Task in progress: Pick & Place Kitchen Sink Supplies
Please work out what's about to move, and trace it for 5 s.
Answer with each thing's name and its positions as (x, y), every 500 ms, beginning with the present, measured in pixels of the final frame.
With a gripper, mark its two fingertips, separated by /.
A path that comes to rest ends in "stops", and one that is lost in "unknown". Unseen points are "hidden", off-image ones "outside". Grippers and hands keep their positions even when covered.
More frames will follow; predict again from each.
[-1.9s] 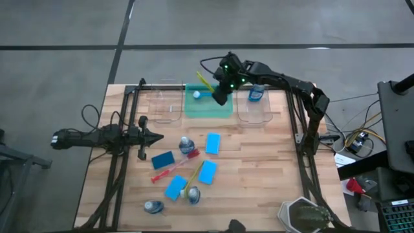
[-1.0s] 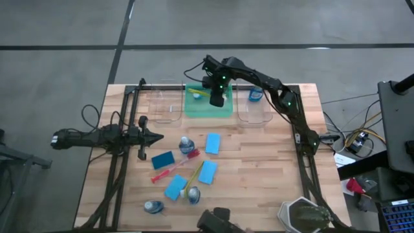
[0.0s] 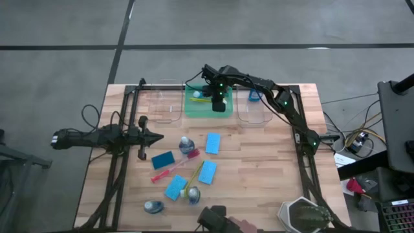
robot's right gripper: (213, 105)/(212, 104) (212, 104)/(212, 102) (210, 106)/(210, 103) (211, 111)/(211, 111) (210, 104)/(210, 104) (206, 99)/(206, 99) (205, 92)/(205, 92) (199, 103)/(199, 103) (200, 121)/(200, 121) (202, 123)/(202, 123) (202, 115)/(202, 115)

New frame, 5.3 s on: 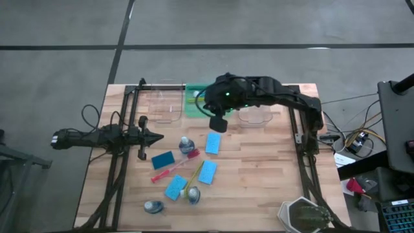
robot's right gripper: (204, 108)/(204, 108) (214, 107)/(214, 107) (215, 113)/(215, 113) (216, 126)/(216, 126) (211, 123)/(211, 123) (195, 129)/(197, 125) (182, 137)/(183, 128) (182, 146)/(182, 135) (186, 148)/(185, 138) (185, 147)/(185, 139) (182, 144)/(182, 138)

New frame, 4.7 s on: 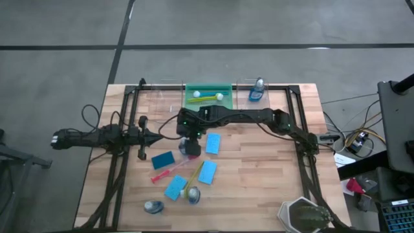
blue dish soap bottle: (186, 145) (184, 143) (189, 132) (213, 99) (228, 91) (241, 86) (243, 93) (246, 96) (244, 95) stops
robot's right gripper: (184, 146)/(184, 140) (182, 140)/(183, 135) (189, 129)/(189, 123) (208, 101)/(211, 96) (231, 86)/(237, 83) (237, 75)/(244, 74) (242, 86)/(248, 85) (245, 89)/(251, 88) stops

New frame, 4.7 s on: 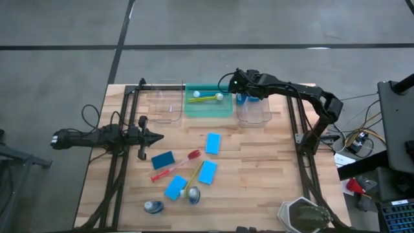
robot's right gripper: (242, 88)/(248, 89) (243, 88)/(248, 89) (241, 88)/(248, 89) (241, 86)/(248, 88) (236, 87)/(243, 87) (213, 109)/(218, 106) (204, 142)/(205, 134) (195, 176)/(195, 161) (192, 196)/(192, 182) (183, 206)/(184, 192) (187, 202)/(188, 192)

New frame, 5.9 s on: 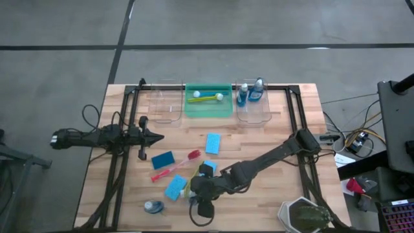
blue dish soap bottle: (193, 195) (192, 195) (192, 181) (195, 154) (212, 124) (232, 108) (247, 100) (249, 102) (248, 106) (247, 102) (247, 102)
robot's right gripper: (191, 198)/(191, 191) (189, 195)/(190, 190) (189, 182)/(190, 176) (193, 151)/(195, 145) (206, 120)/(209, 116) (228, 98)/(232, 94) (245, 90)/(249, 87) (258, 92)/(261, 90) (261, 96)/(262, 95) (259, 93)/(259, 93) (253, 94)/(254, 94)

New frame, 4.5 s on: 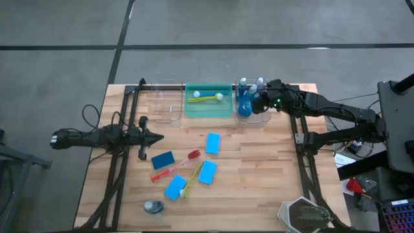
robot's right gripper: (258, 93)/(259, 93) (253, 94)/(254, 94) (247, 91)/(254, 92) (247, 94)/(255, 95) (247, 89)/(255, 90) (248, 90)/(252, 90) (247, 88)/(251, 87) (242, 89)/(246, 87) (243, 92)/(248, 90) (242, 94)/(248, 92) (238, 92)/(246, 88)

